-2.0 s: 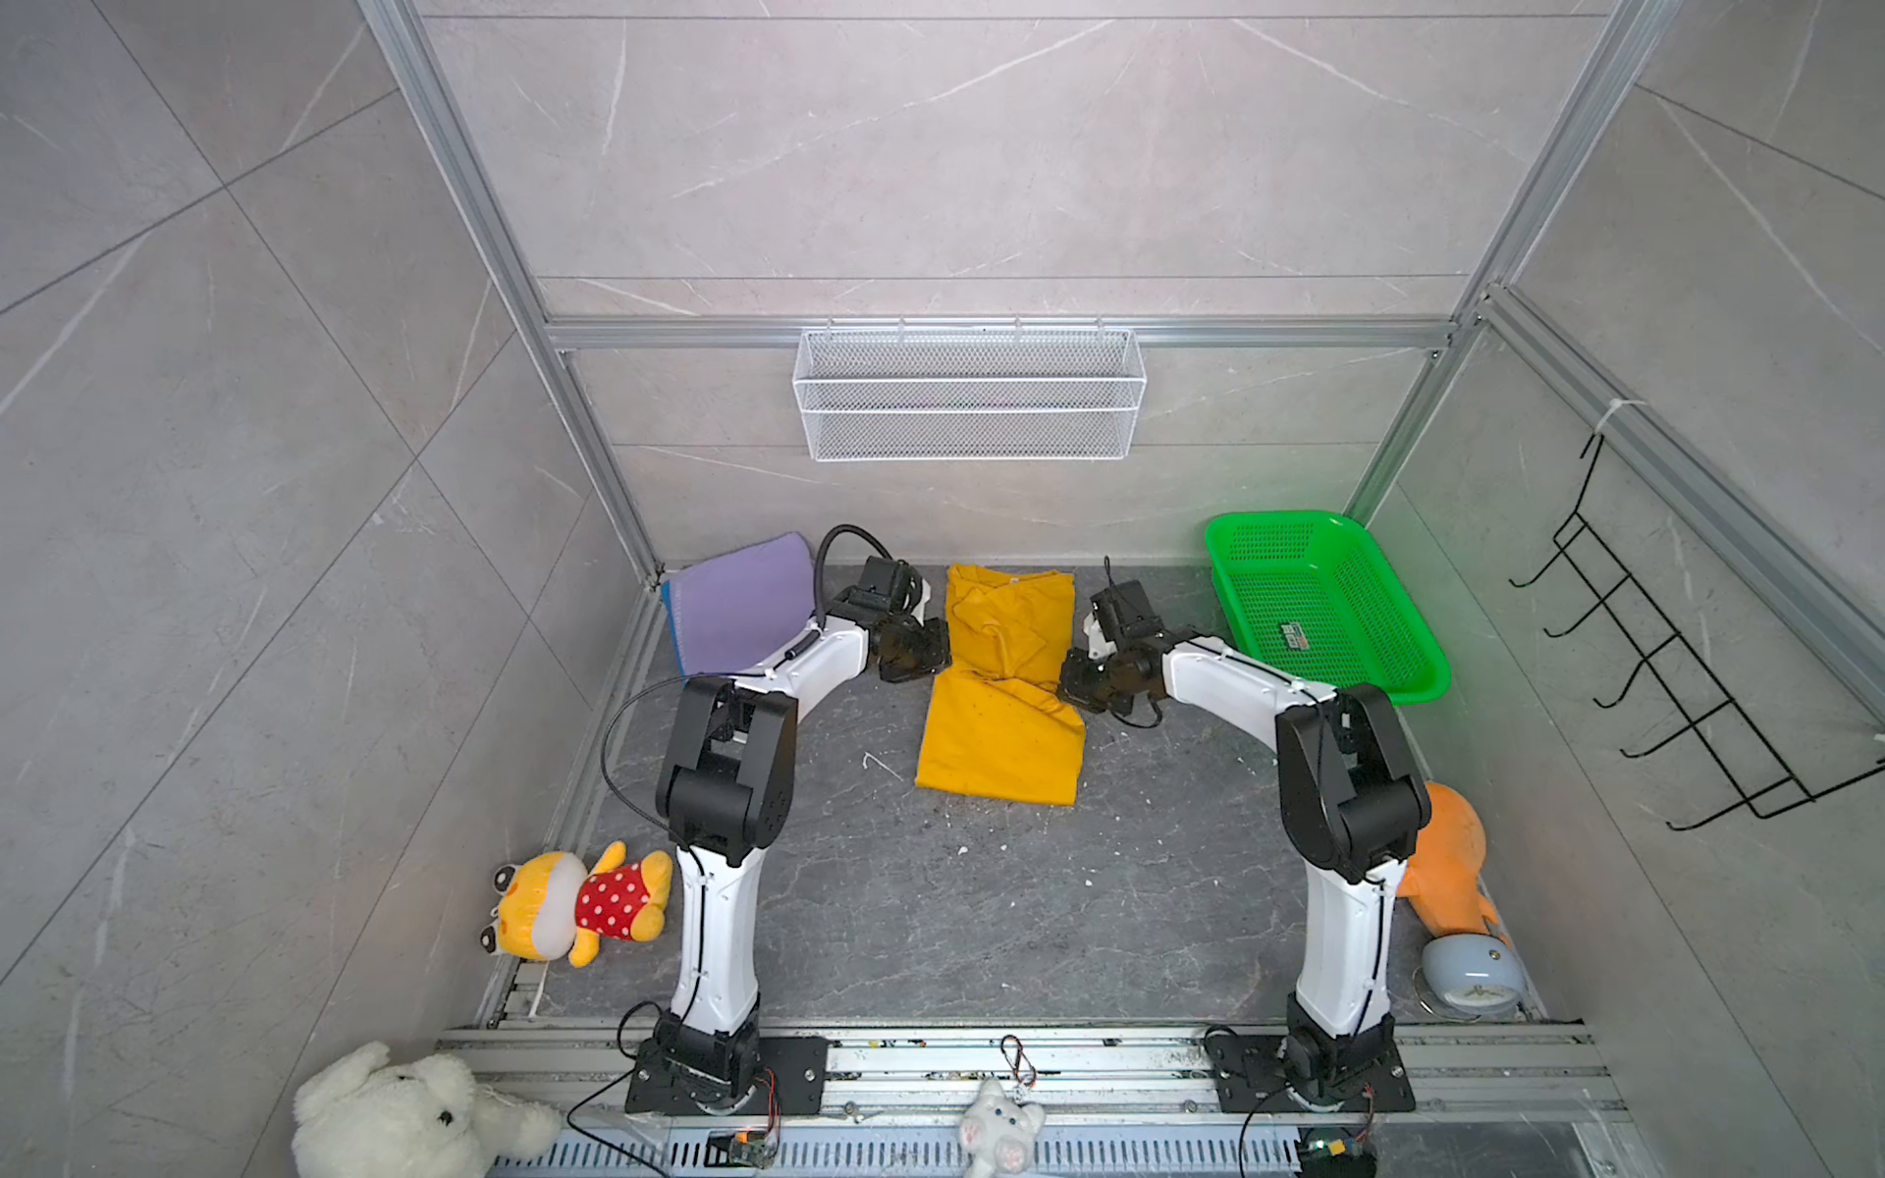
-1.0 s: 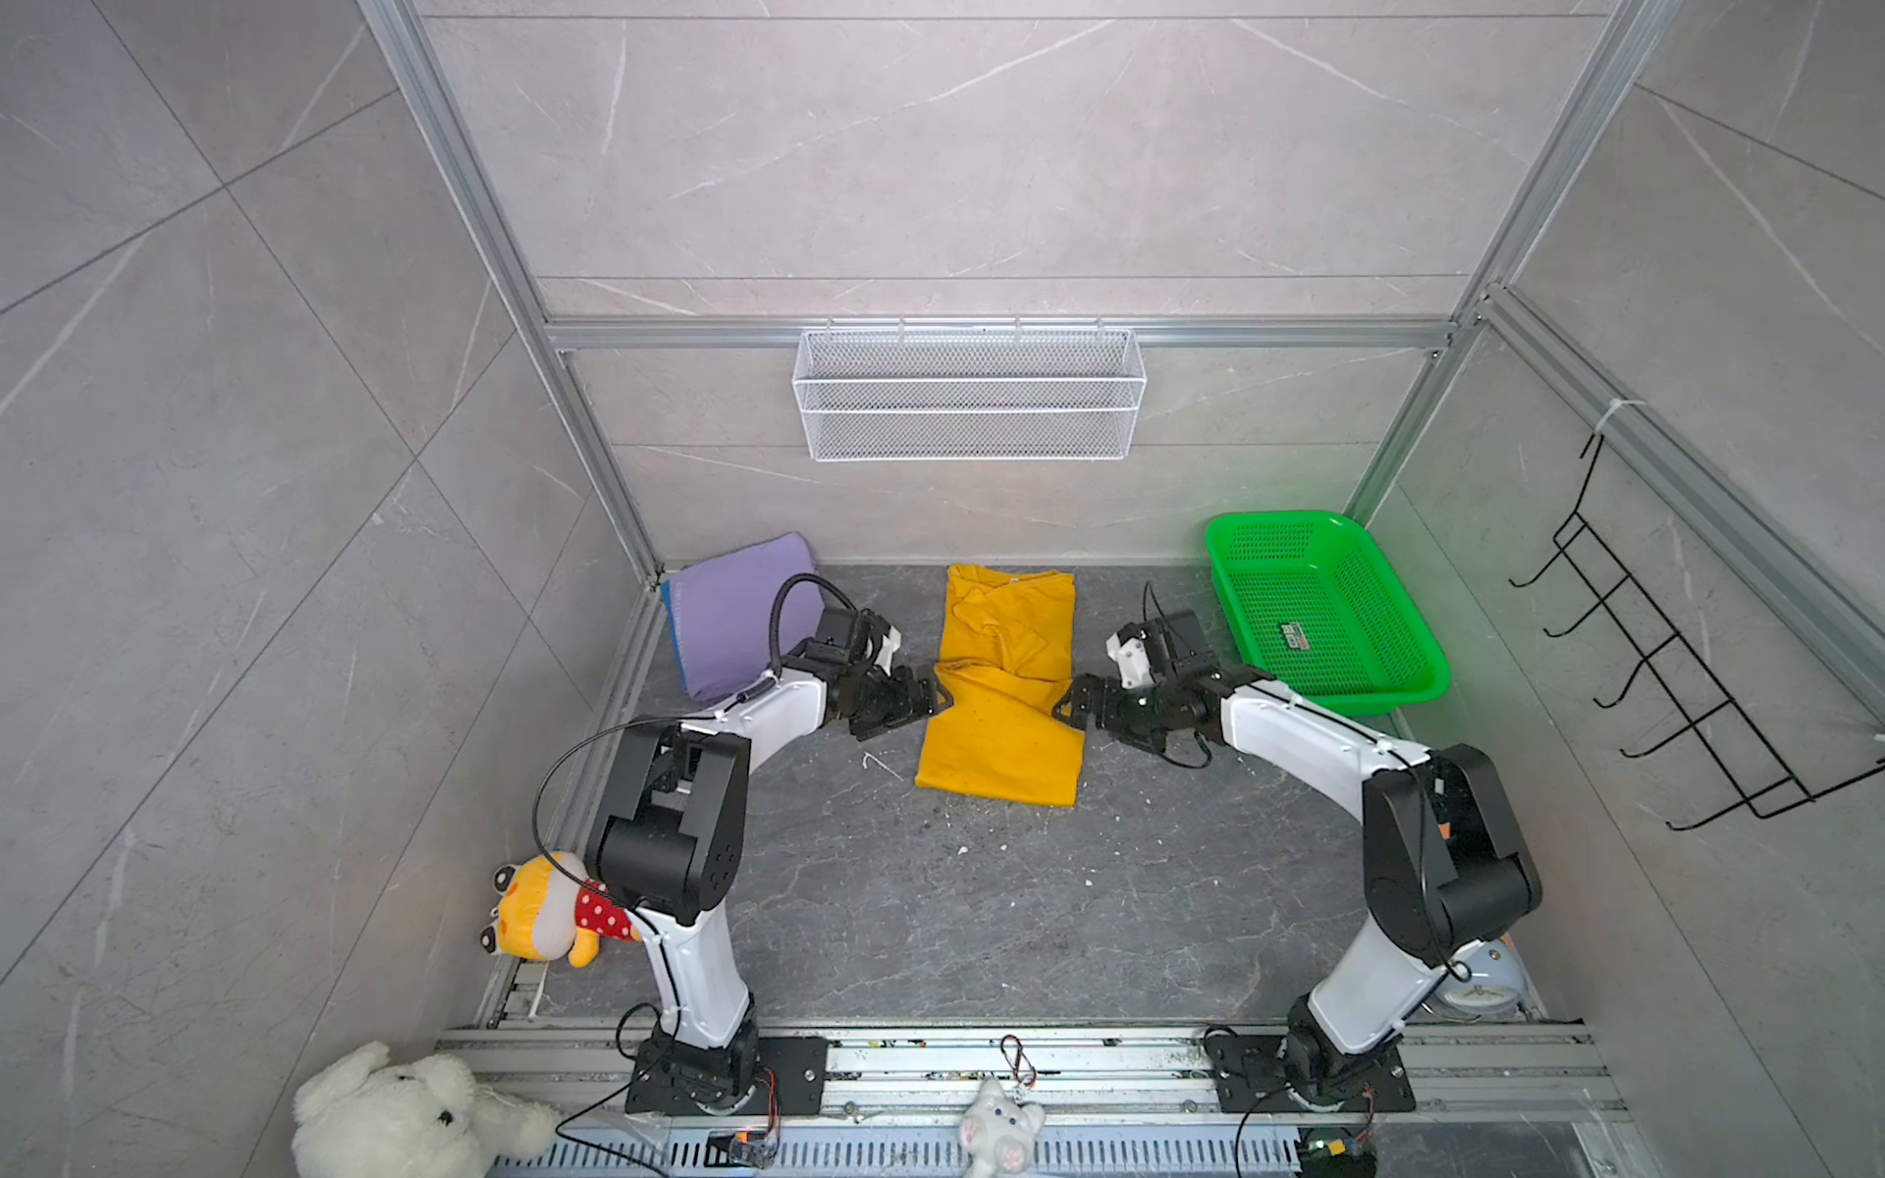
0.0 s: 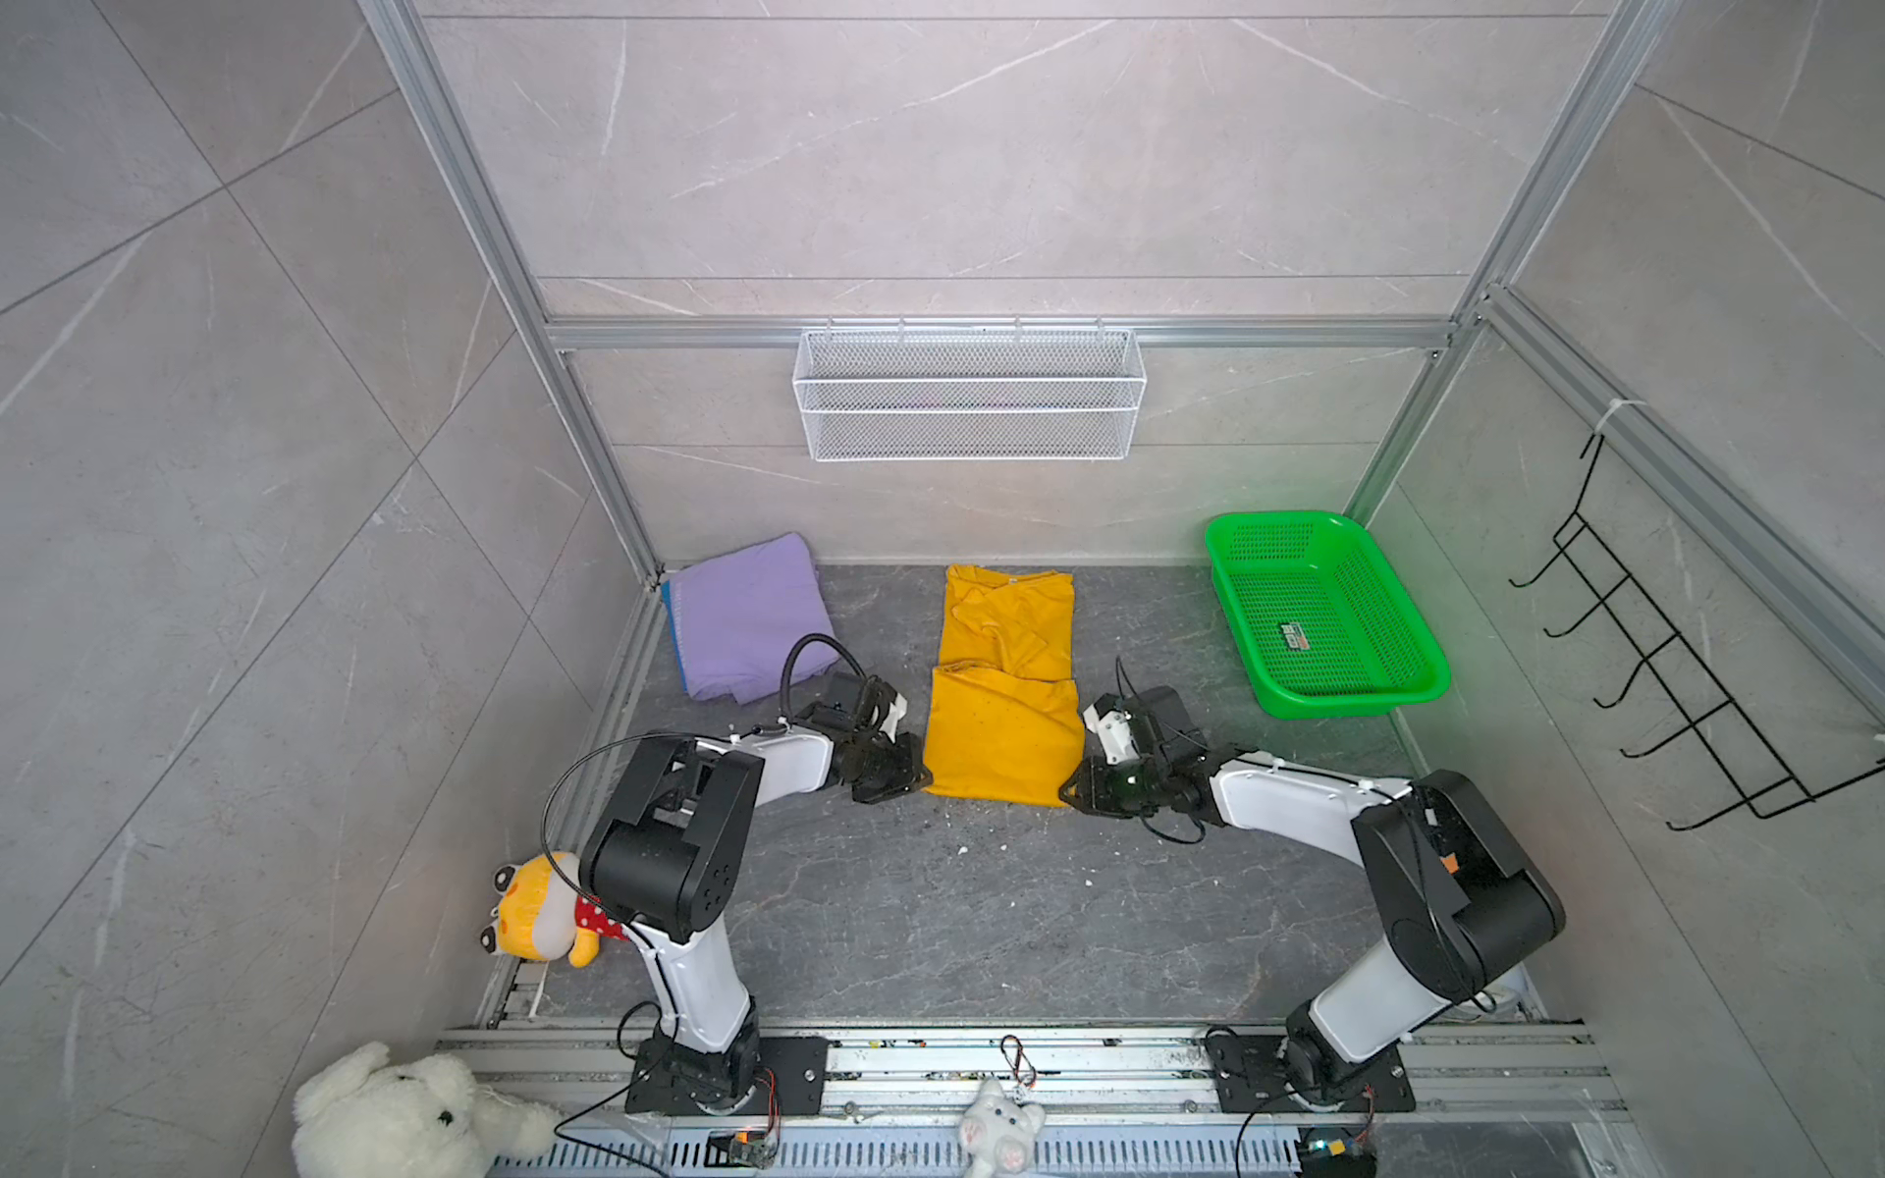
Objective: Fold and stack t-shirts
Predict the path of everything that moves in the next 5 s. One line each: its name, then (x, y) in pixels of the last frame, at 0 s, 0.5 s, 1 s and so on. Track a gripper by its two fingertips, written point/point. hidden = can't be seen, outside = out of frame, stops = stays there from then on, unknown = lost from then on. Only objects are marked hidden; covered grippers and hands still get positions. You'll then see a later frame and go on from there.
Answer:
yellow t-shirt: (1004, 686) (1007, 724) (1010, 761) stops
left gripper: (928, 786)/(931, 775) (948, 805)/(955, 787) (968, 824)/(979, 799) (937, 777)/(948, 757) (941, 774)/(956, 753) (939, 760)/(954, 741) (939, 754)/(954, 736) (939, 754)/(954, 736) (939, 753)/(950, 738) (936, 747)/(940, 735) (931, 742)/(940, 726)
right gripper: (1072, 807)/(1057, 792) (1081, 806)/(1064, 787) (1091, 804)/(1071, 781) (1081, 783)/(1066, 769) (1081, 763)/(1067, 750) (1084, 749)/(1071, 733) (1083, 736)/(1068, 718) (1080, 728)/(1065, 711) (1081, 731)/(1066, 714) (1076, 742)/(1058, 723) (1059, 760)/(1035, 744)

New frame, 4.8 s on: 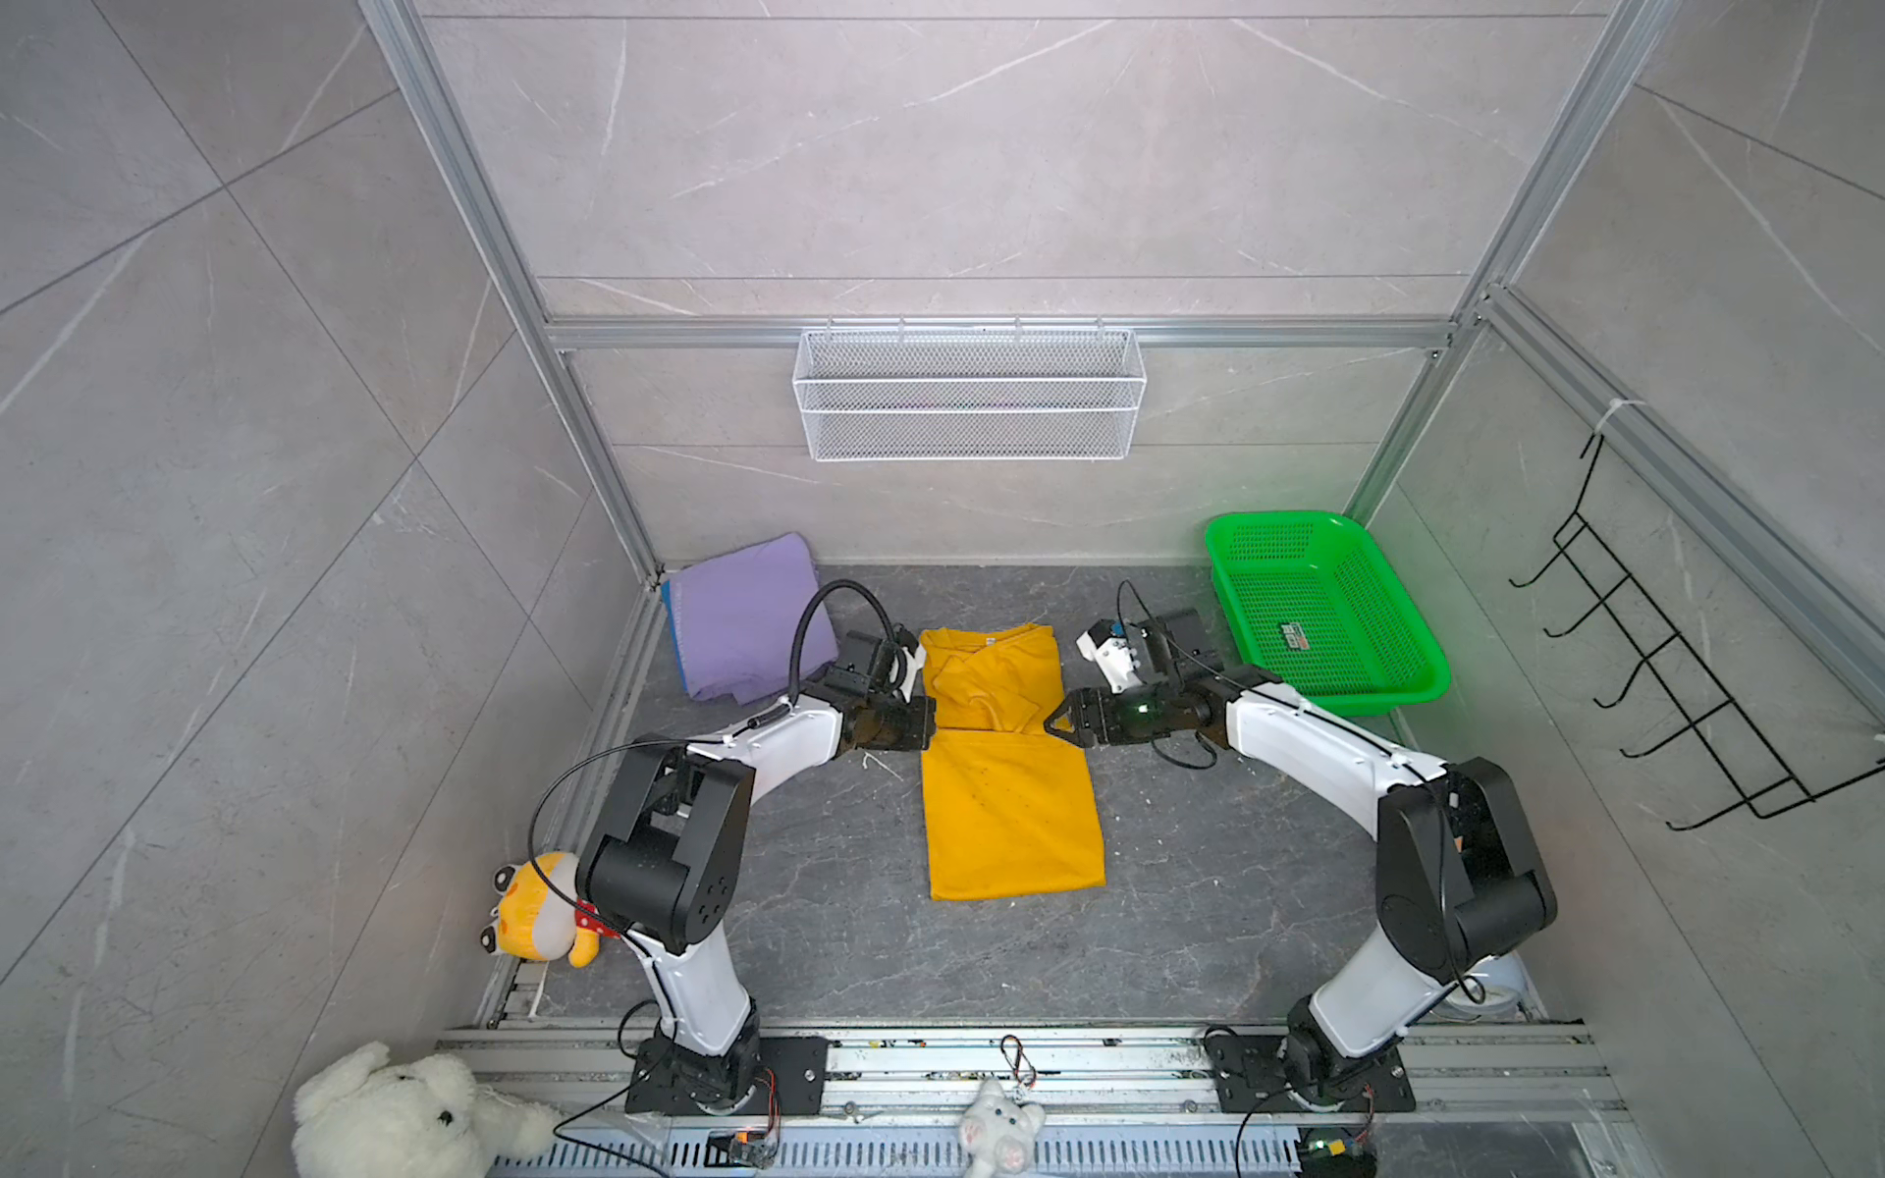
yellow t-shirt: (1004, 766) (1004, 766) (1004, 766) (1004, 766) (1004, 766) (1001, 772) (1013, 807) (1010, 795) (1001, 766) (1010, 739) (1019, 719)
left gripper: (931, 742)/(934, 730) (931, 760)/(946, 739) (933, 844)/(951, 821) (946, 895)/(963, 875) (939, 907)/(957, 883) (922, 916)/(925, 904) (919, 939)/(922, 928) (928, 895)/(931, 883) (939, 727)/(942, 719) (963, 654)/(966, 645) (990, 639)/(993, 630)
right gripper: (1066, 745)/(1043, 724) (1055, 777)/(1031, 764) (1075, 803)/(1051, 786) (1102, 889)/(1081, 872) (1102, 895)/(1084, 881) (1102, 901)/(1096, 889) (1096, 948)/(1090, 937) (1069, 881)/(1063, 869) (1078, 748)/(1075, 736) (1096, 710)/(1090, 701) (1107, 707)/(1102, 698)

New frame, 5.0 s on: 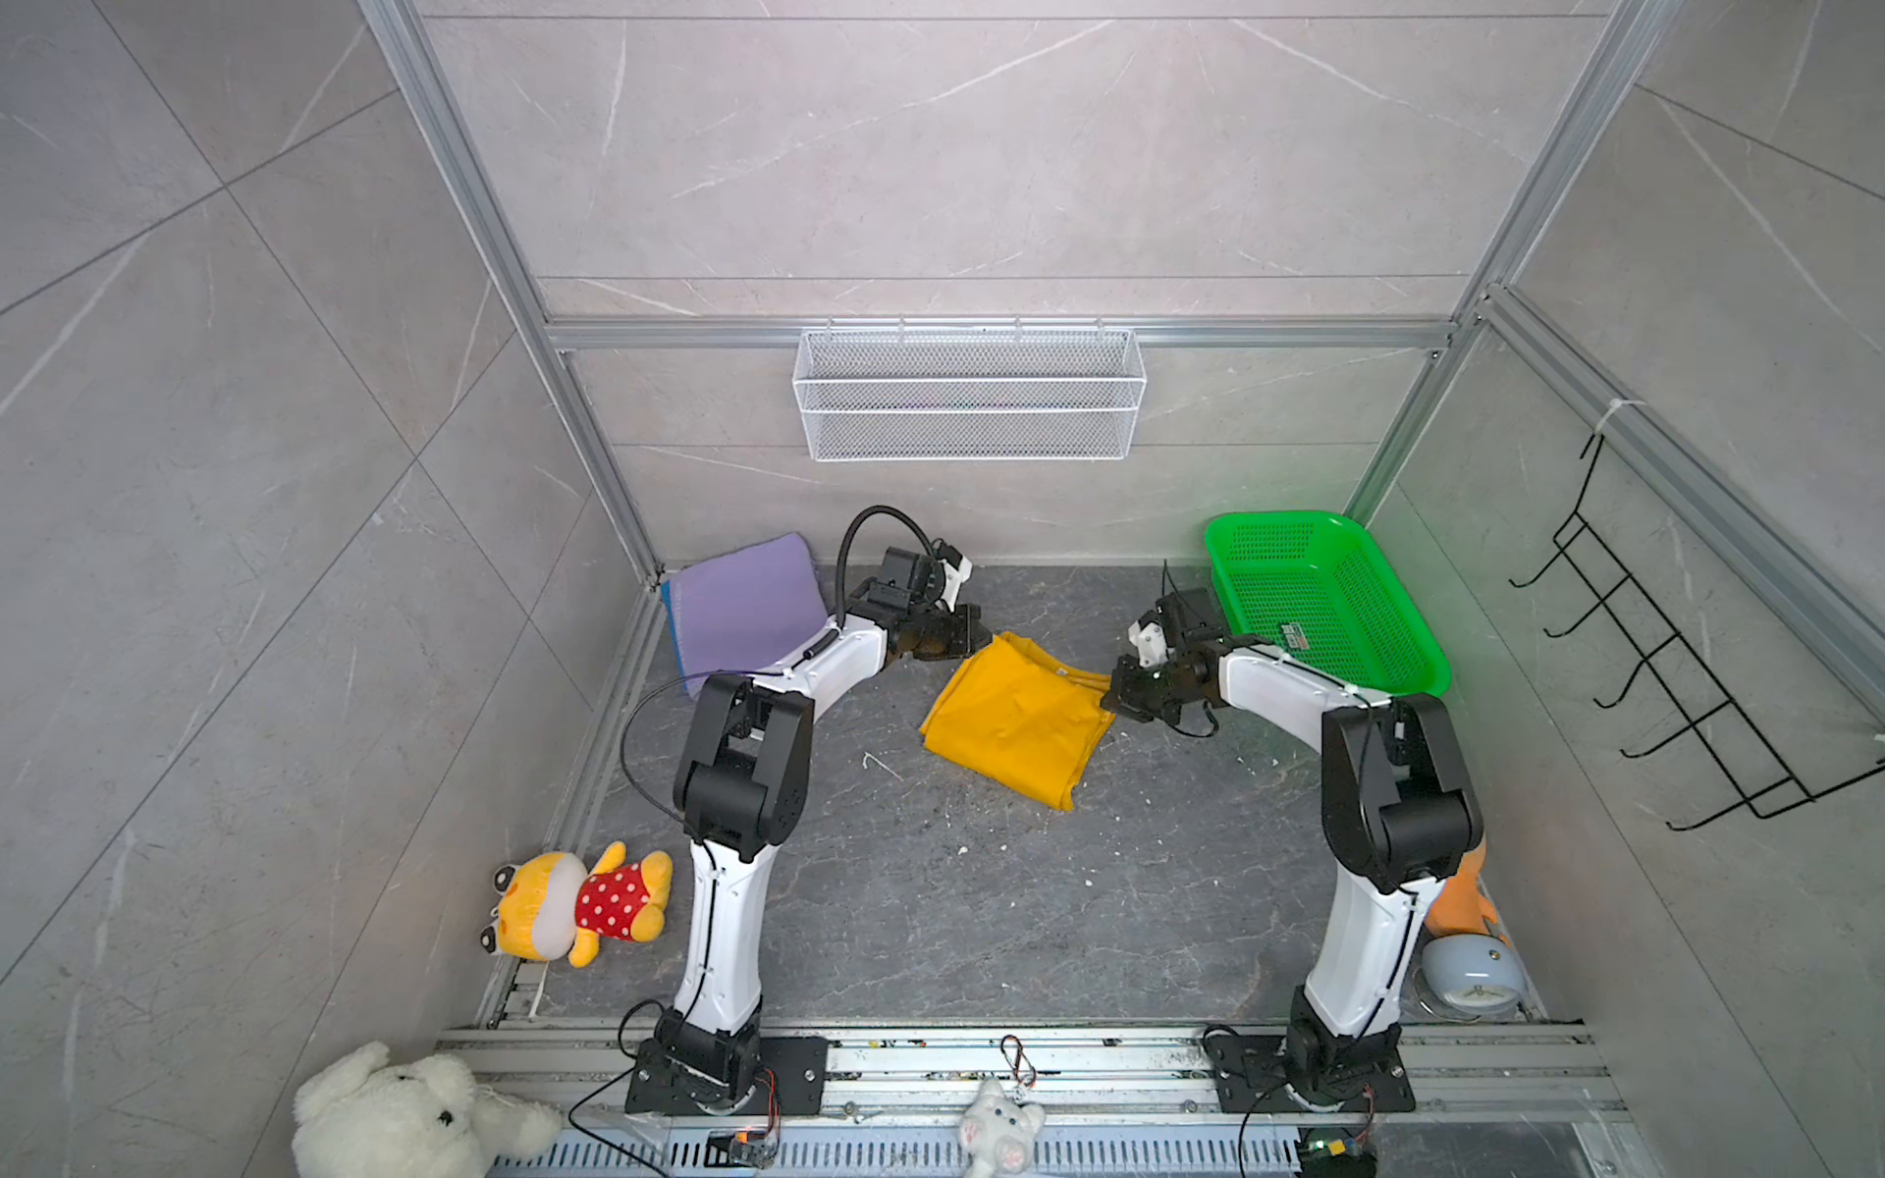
yellow t-shirt: (1019, 719) (1040, 695) (1040, 689) (1027, 700) (1014, 712) (1022, 723) (1031, 727) (1033, 726) (1040, 718) (1069, 718) (1081, 725)
left gripper: (990, 639)/(993, 630) (1004, 616)/(1010, 607) (1010, 624)/(1022, 607) (979, 655)/(993, 633) (947, 685)/(964, 660) (942, 690)/(957, 666) (941, 700)/(957, 680) (936, 722)/(953, 701) stops
right gripper: (1107, 707)/(1102, 698) (1128, 692)/(1122, 683) (1128, 698)/(1122, 689) (1107, 709)/(1094, 695) (1085, 721)/(1067, 702) (1100, 761)/(1082, 746) (1077, 717)/(1057, 701) (1072, 717)/(1056, 705) (1070, 679)/(1062, 669) (1103, 691)/(1098, 682) (1131, 740)/(1125, 732)

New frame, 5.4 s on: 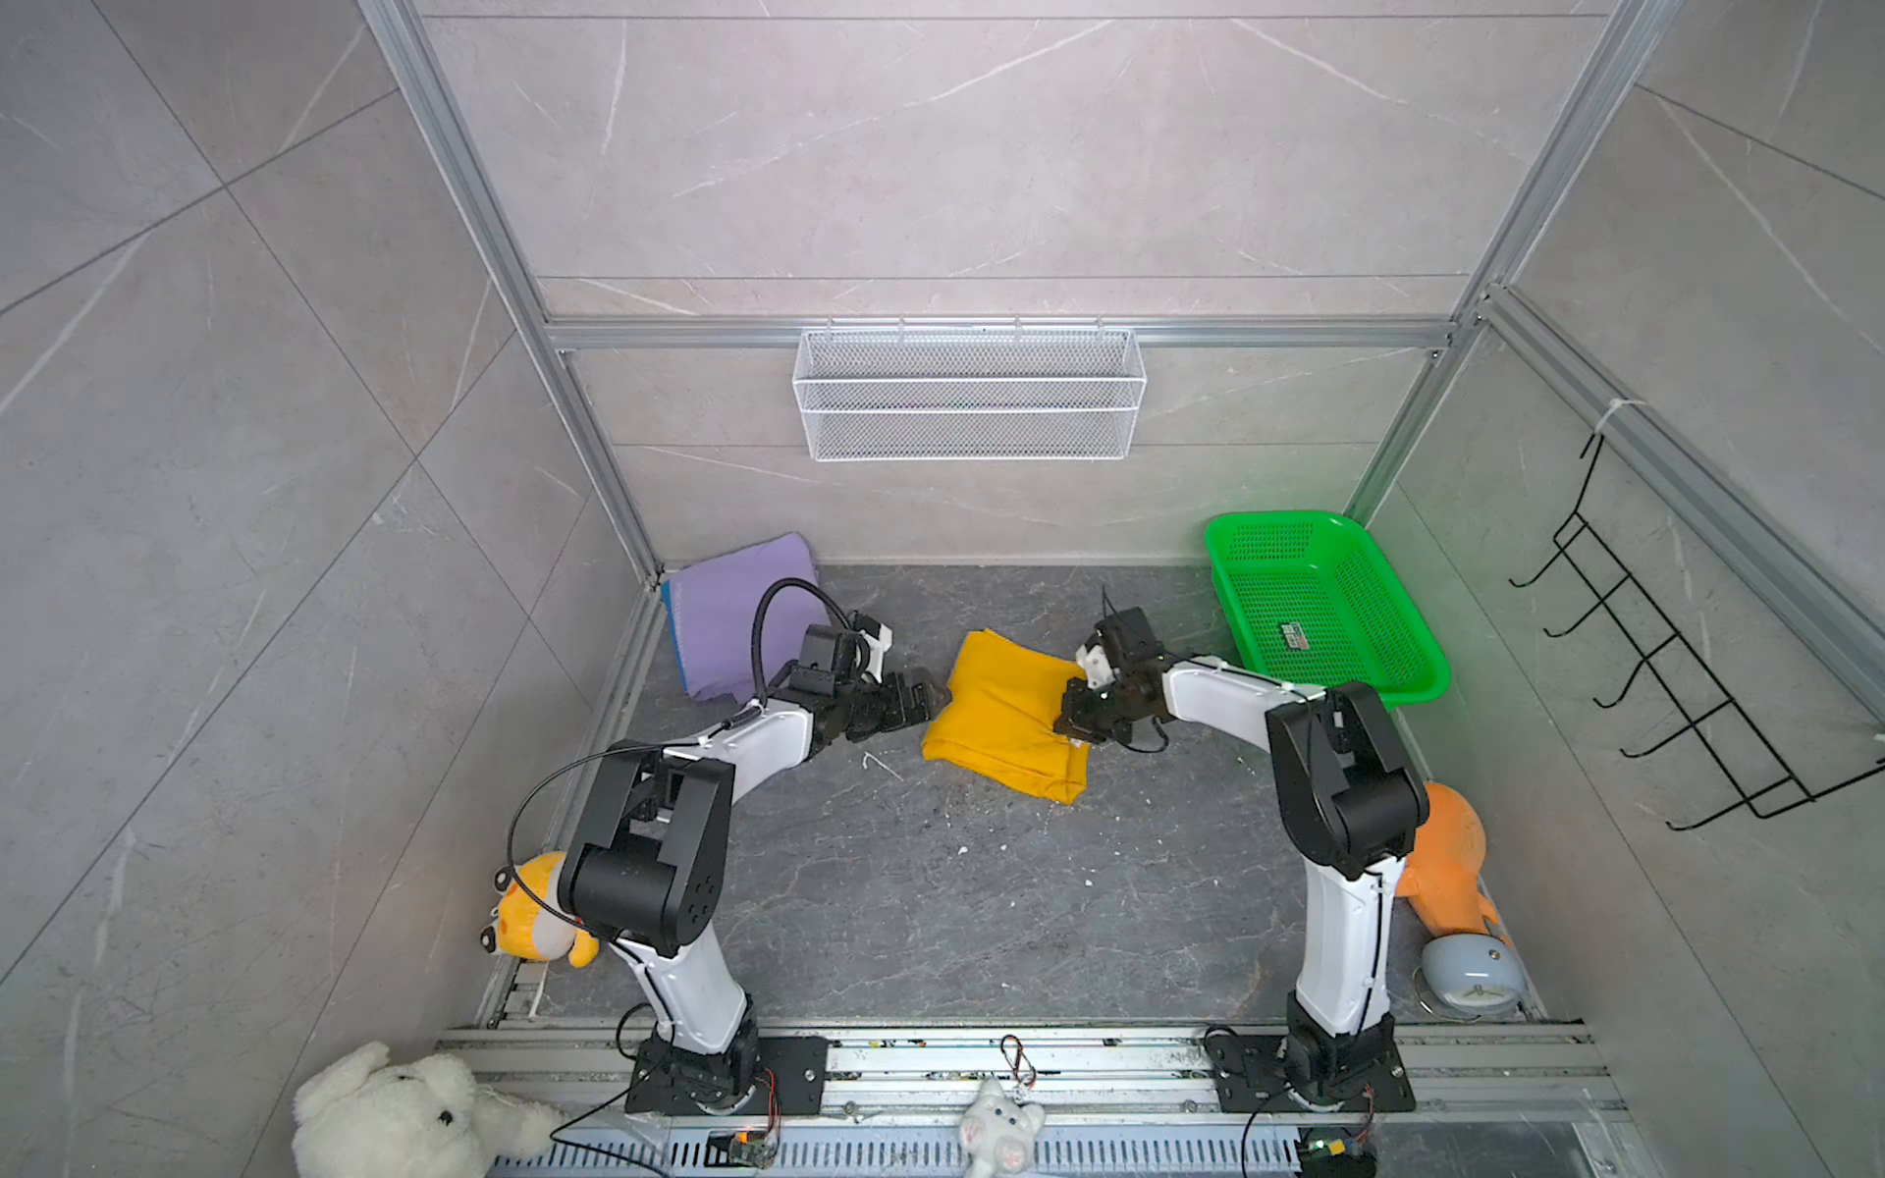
yellow t-shirt: (1010, 716) (998, 716) (1034, 742) (1040, 748) (1040, 748) (1053, 727) (1059, 724) (1063, 726) (1063, 727) (1061, 727) (1013, 770)
left gripper: (925, 719)/(942, 698) (910, 713)/(925, 689) (913, 710)/(928, 689) (916, 710)/(934, 689) (916, 710)/(934, 689) (916, 707)/(934, 687) (970, 713)/(993, 689) (1025, 725)/(1054, 700) (1025, 743)/(1054, 719) (949, 717)/(976, 689) (879, 712)/(901, 680)
right gripper: (1060, 733)/(1054, 724) (1037, 686)/(1031, 677) (1093, 775)/(1090, 763) (1110, 748)/(1107, 736) (1110, 742)/(1102, 733) (1118, 685)/(1112, 676) (1110, 711)/(1093, 698) (1102, 747)/(1075, 728) (1106, 747)/(1080, 729) (1032, 714)/(1010, 697) (954, 780)/(929, 769)

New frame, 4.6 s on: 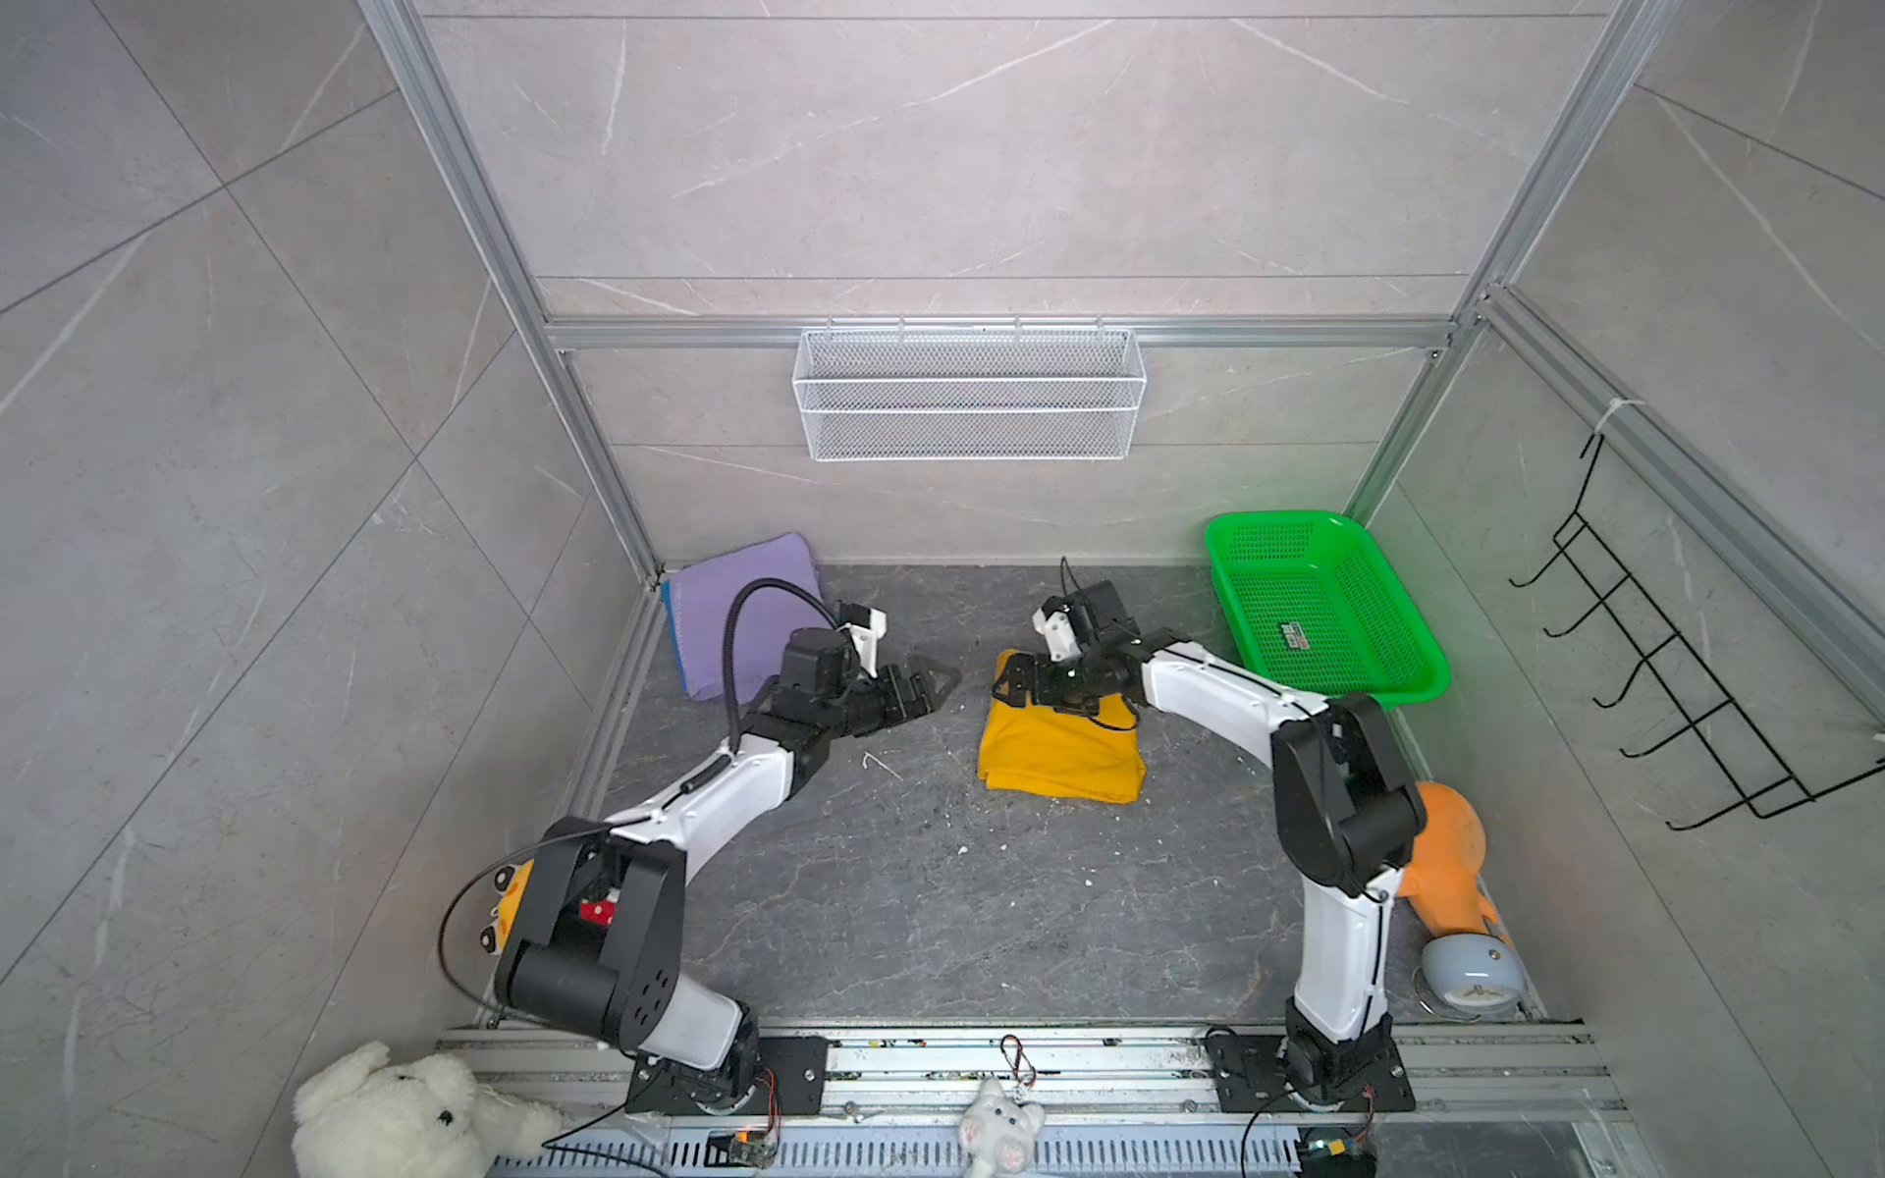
yellow t-shirt: (1060, 727) (1001, 780) (1019, 792) (1017, 792) (1008, 792) (1012, 788) (1022, 783) (1022, 786) (951, 760) (863, 630) (775, 578)
left gripper: (931, 710)/(957, 680) (866, 713)/(887, 680) (927, 734)/(951, 712) (976, 765)/(993, 748) (1007, 787)/(1021, 773) (1025, 792)/(1036, 778) (1013, 789)/(1016, 780) (1013, 789)/(1016, 780) (948, 760)/(951, 751) (863, 635)/(863, 623) (765, 585)/(771, 571)
right gripper: (1013, 707)/(993, 689) (939, 798)/(913, 789) (1070, 774)/(1050, 752) (1091, 819)/(1085, 777) (1069, 816)/(1063, 775) (1054, 804)/(1049, 763) (1040, 789)/(1037, 751) (1072, 789)/(1069, 754) (1110, 777)/(1099, 757) stops

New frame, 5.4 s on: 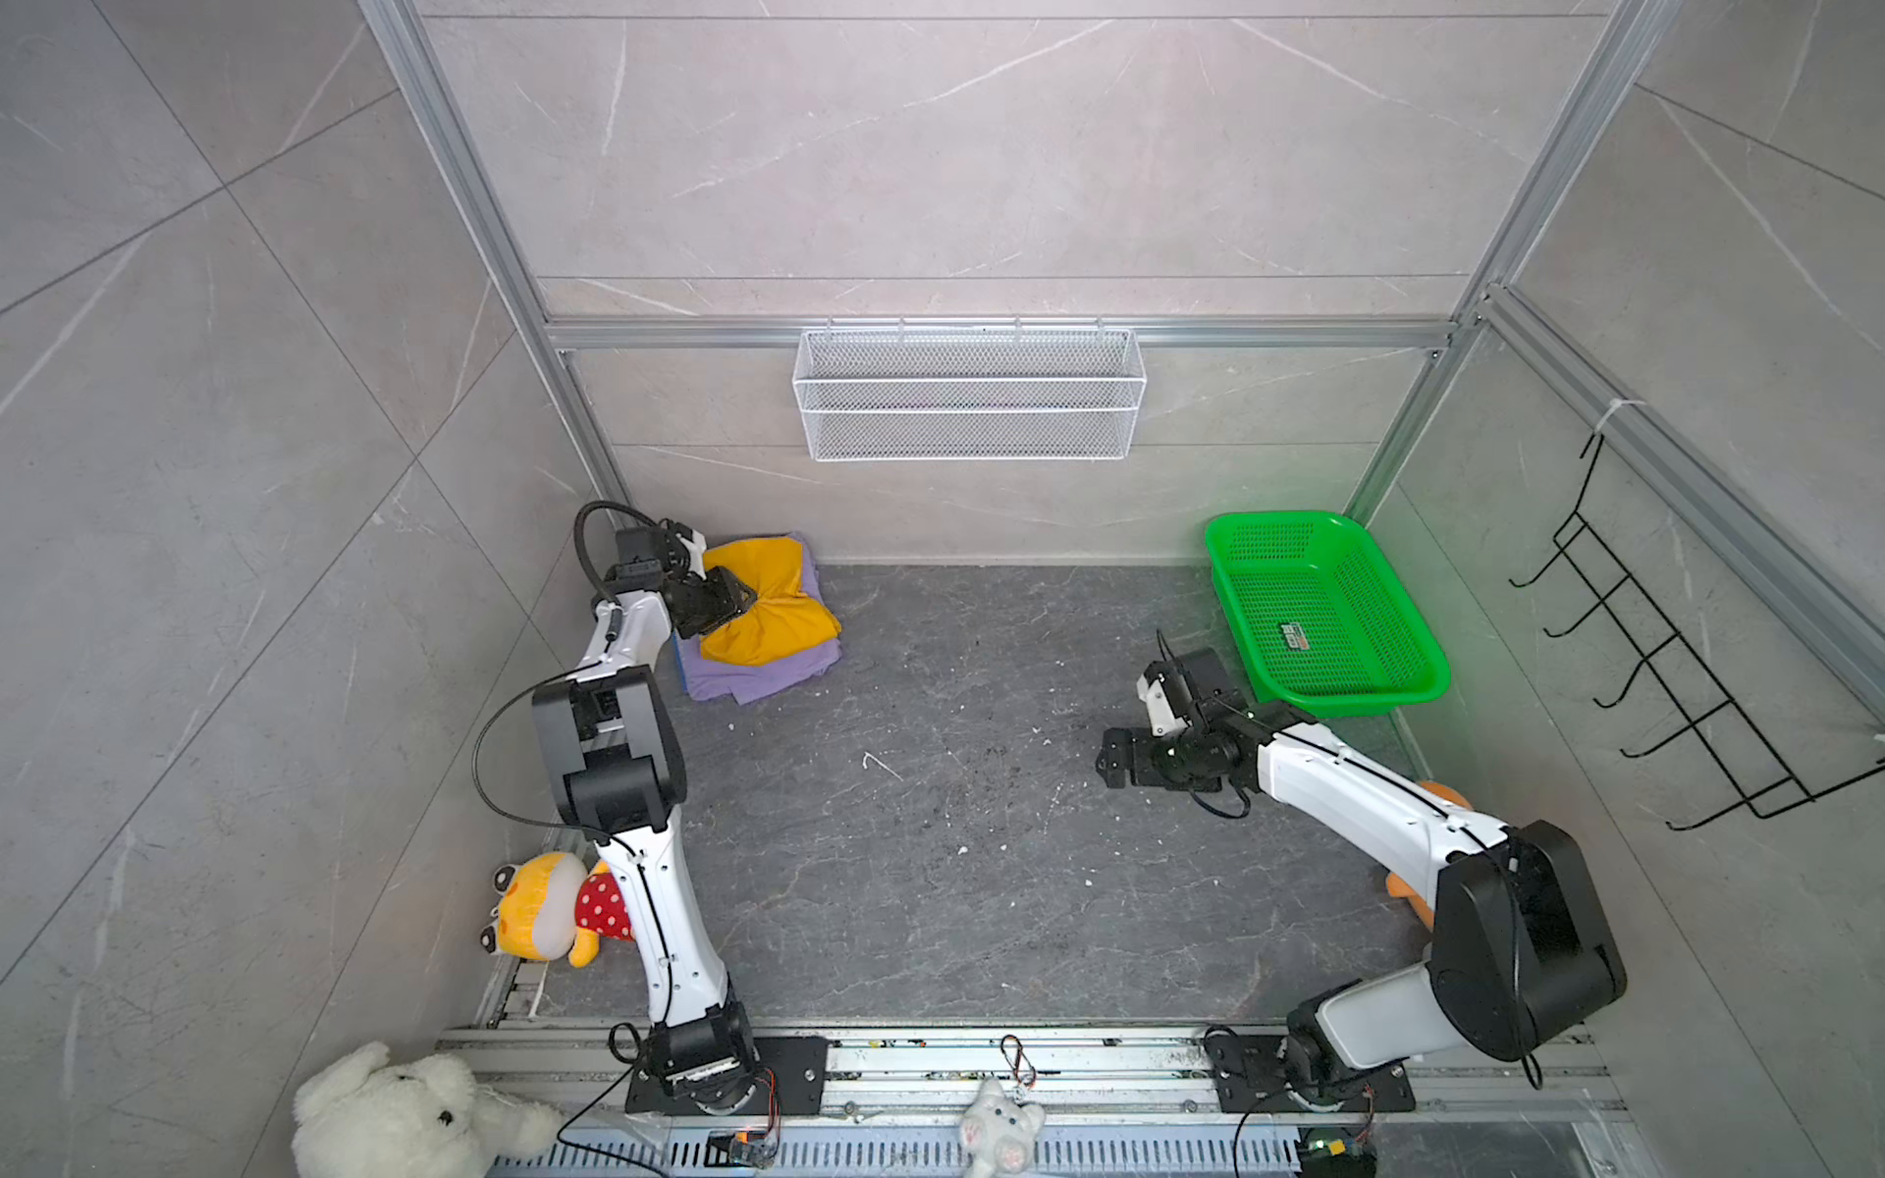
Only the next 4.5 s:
left gripper: (736, 616)/(757, 595) (704, 604)/(725, 577) (739, 595)/(766, 565) (727, 621)/(757, 595) (701, 610)/(725, 586) (783, 580)/(810, 554) (754, 575)/(781, 548) (729, 580)/(755, 554) (712, 600)/(736, 576) (701, 613)/(725, 589)
right gripper: (1110, 786)/(1096, 766) (1110, 786)/(1096, 766) (1066, 804)/(1043, 777) (948, 807)/(907, 775) (925, 804)/(881, 769) (951, 816)/(910, 777) (957, 819)/(916, 781) stops

